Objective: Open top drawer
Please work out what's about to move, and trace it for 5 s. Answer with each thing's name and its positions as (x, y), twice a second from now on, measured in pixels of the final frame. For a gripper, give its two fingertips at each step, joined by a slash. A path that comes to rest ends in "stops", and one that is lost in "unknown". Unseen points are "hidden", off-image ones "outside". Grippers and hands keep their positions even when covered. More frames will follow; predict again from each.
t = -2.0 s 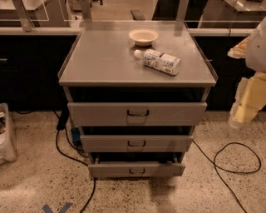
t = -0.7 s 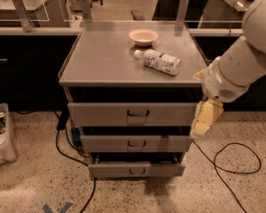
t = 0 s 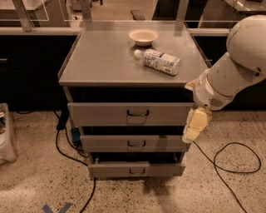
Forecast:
yellow-fingered robot gripper: (187, 141)/(186, 86) (173, 147)/(171, 94) (154, 150)/(151, 101) (153, 150)/(151, 102) (149, 151)/(147, 106) (149, 149)/(149, 107) (150, 147)/(149, 104) (148, 143)/(147, 100) (143, 144)/(140, 102) stops

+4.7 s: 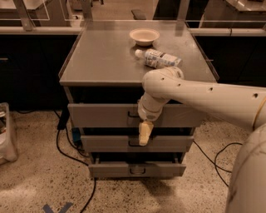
gray top drawer: (138, 115) (138, 115) (138, 117) (138, 118) (138, 120) (138, 122) (138, 126) (138, 126) (138, 127) (138, 132) (138, 135)
yellow-fingered robot gripper: (143, 144)/(140, 102) (143, 144)/(140, 103) (144, 145)/(141, 104) (145, 147)/(142, 106) (147, 148)/(143, 109) (147, 151)/(142, 111) (148, 161)/(141, 119) (148, 161)/(141, 119) (147, 166)/(140, 123) (144, 175)/(137, 130) (143, 180)/(134, 135)

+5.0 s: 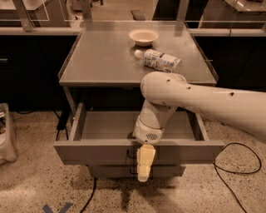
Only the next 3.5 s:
gray top drawer: (138, 135) (138, 137) (139, 139) (139, 141) (139, 143) (139, 147) stops
yellow-fingered robot gripper: (143, 180)/(134, 135) (145, 189)/(137, 139) (146, 195)/(139, 144) (147, 202)/(140, 149) (148, 208)/(142, 153) (149, 211)/(143, 157) (158, 209)/(152, 148) (166, 205)/(160, 140)

